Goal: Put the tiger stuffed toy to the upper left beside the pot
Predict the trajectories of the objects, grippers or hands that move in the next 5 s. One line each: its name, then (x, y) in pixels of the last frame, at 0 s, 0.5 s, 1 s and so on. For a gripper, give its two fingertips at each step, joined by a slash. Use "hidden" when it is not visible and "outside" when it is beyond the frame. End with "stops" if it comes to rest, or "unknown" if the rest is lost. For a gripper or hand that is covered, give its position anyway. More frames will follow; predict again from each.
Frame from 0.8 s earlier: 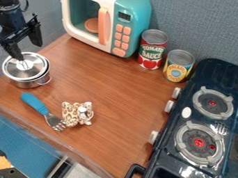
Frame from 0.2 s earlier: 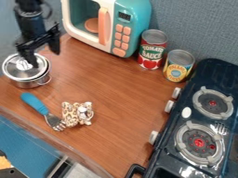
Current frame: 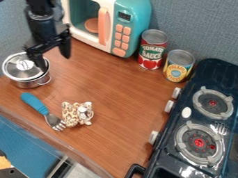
spotted tiger stuffed toy: (77, 114) (77, 114) (77, 114) (81, 113) (85, 103) (85, 88) (76, 61) (65, 40) (51, 46) (50, 48) (50, 50)
black robot gripper: (45, 72)/(68, 58) (69, 100)/(94, 88) (79, 116)/(104, 106) (86, 120)/(101, 114) (91, 109)/(100, 105) (93, 93)/(99, 90) (83, 66)/(88, 64) (72, 44)/(77, 42) (58, 49)/(64, 46) (55, 52)/(67, 47) (53, 54)/(70, 47)

